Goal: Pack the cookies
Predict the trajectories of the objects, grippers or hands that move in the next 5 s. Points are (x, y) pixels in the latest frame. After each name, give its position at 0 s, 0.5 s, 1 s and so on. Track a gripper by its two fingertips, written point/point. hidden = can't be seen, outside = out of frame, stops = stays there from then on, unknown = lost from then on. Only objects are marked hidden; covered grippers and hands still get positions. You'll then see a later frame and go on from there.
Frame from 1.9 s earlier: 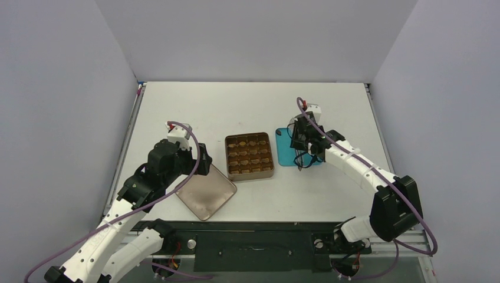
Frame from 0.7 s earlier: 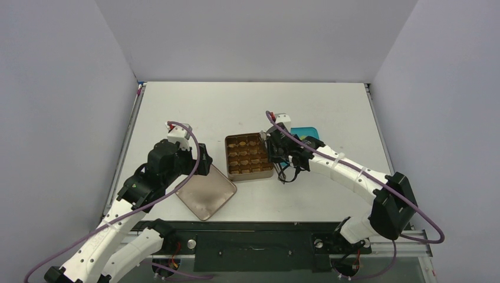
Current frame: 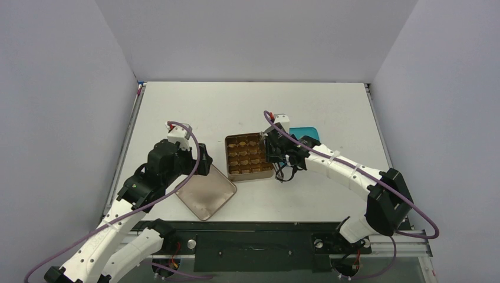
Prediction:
metal tongs: (271, 158) (272, 154) (278, 150) (293, 148) (294, 154) (288, 149) (286, 145) (286, 144) (281, 146) (266, 152) (250, 161)
dark round cookie: hidden hidden hidden (279, 132) (279, 132) (279, 132) hidden hidden hidden hidden (238, 143)
robot's right gripper: (267, 155)/(273, 155) (265, 153)/(273, 153) (271, 145)/(278, 145) (289, 146)/(296, 147) (287, 151)/(293, 152) (283, 150)/(289, 150) (281, 145)/(287, 146) (282, 145)/(285, 145) (283, 140)/(285, 140) (267, 149)/(270, 149) (245, 162)/(248, 161)

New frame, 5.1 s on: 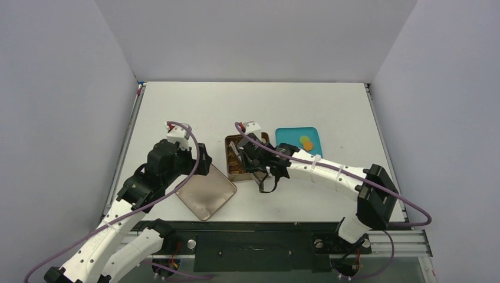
metal tongs: (247, 164) (245, 164) (243, 164) (243, 164) (246, 163) (257, 159) (281, 154) (303, 161) (314, 170) (312, 169) (310, 168)
robot's right gripper: (243, 165)/(246, 164) (238, 165)/(241, 165) (239, 165)/(242, 164) (238, 165)/(243, 163) (239, 164)/(245, 162) (246, 159)/(253, 158) (277, 152)/(285, 152) (301, 160)/(310, 162) (309, 169)/(319, 172) (305, 168)/(315, 171) (304, 165)/(313, 168)

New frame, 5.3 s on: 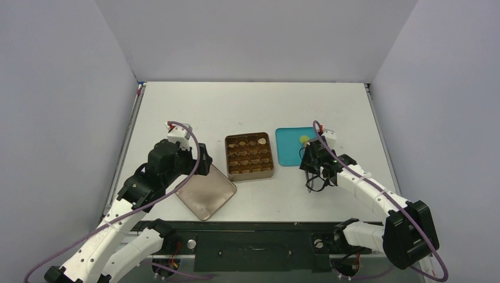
metal tongs: (309, 167) (310, 166) (306, 163) (288, 161) (267, 164) (263, 164) (262, 164) (261, 165) (261, 163) (262, 159) (284, 154)
orange cookie: (308, 145) (308, 143) (301, 139) (276, 138) (251, 145) (247, 147) (246, 149) stops
robot's right gripper: (303, 165)/(311, 167) (305, 165)/(309, 167) (302, 161)/(307, 162) (284, 160)/(289, 160) (262, 165)/(267, 164) (259, 165)/(263, 163) (257, 167)/(262, 165) (256, 168)/(262, 165) (254, 167)/(262, 164) (254, 164)/(262, 161) (274, 152)/(281, 151)

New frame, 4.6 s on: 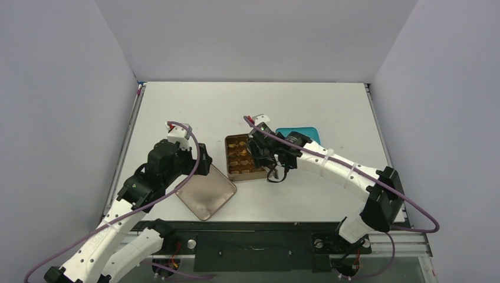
metal tongs: (263, 158) (291, 152) (311, 159) (309, 158) (307, 157) (306, 156) (306, 155) (296, 155) (285, 156) (274, 160) (273, 162)
green cookie: hidden hidden (305, 140) hidden hidden hidden hidden hidden (269, 137) (257, 144) (256, 147)
robot's right gripper: (255, 161)/(263, 159) (284, 150)/(291, 150) (305, 156)/(313, 157) (302, 156)/(311, 158) (301, 157)/(310, 159) (300, 154)/(308, 156) (302, 154)/(307, 155) (295, 151)/(301, 151) (278, 155)/(284, 153) (268, 162)/(273, 159) (268, 163)/(273, 160)

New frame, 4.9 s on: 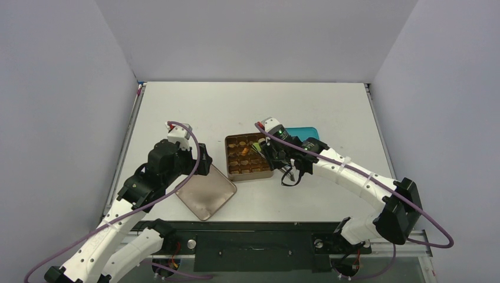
metal tongs: (273, 162) (272, 162) (272, 162) (272, 162) (277, 163) (283, 166) (281, 168) (276, 167) (273, 165) (275, 164) (296, 160)
robot's right gripper: (268, 163)/(273, 160) (267, 163)/(272, 160) (267, 163)/(273, 160) (265, 164)/(274, 159) (270, 160)/(278, 157) (279, 167)/(280, 167) (275, 170)/(276, 170) (272, 168)/(273, 167) (268, 164)/(270, 164) (269, 163)/(270, 163) (294, 158)/(295, 158)

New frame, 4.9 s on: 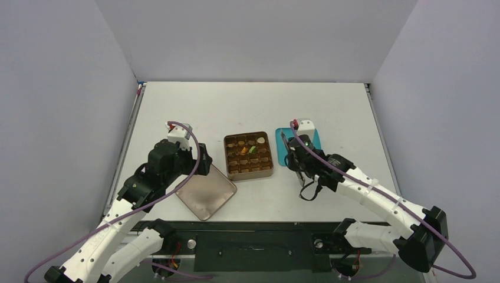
metal tongs: (294, 159) (308, 166) stops
brown compartment cookie tin: (248, 156) (248, 156) (248, 156) (248, 156) (248, 156) (248, 156) (248, 156) (248, 156) (248, 156) (248, 150) (248, 141)
cream cookie: (261, 141) (261, 141) (261, 141) (261, 141) (261, 141) (261, 141) (261, 141) (261, 141) (261, 141) (261, 136) (262, 129)
green cookie: (252, 149) (252, 149) (252, 149) (252, 149) (252, 149) (252, 149) (252, 149) hidden (252, 149) (253, 145) (252, 137)
robot's left gripper: (188, 155)/(211, 159) (189, 155)/(211, 159) (189, 156)/(211, 159) (189, 156)/(212, 159) (189, 156)/(212, 159) (189, 156)/(212, 159) (188, 156)/(211, 158) (185, 155)/(209, 158) (184, 155)/(208, 157) (177, 154)/(201, 154) (174, 153)/(199, 153)
robot's right gripper: (288, 156)/(290, 156) (303, 163)/(304, 163) (301, 161)/(304, 162) (301, 165)/(307, 167) (300, 165)/(310, 168) (302, 156)/(314, 160) (280, 159)/(292, 160) (243, 179)/(253, 177) (229, 185)/(239, 183) (231, 174)/(239, 172) (233, 165)/(242, 164)

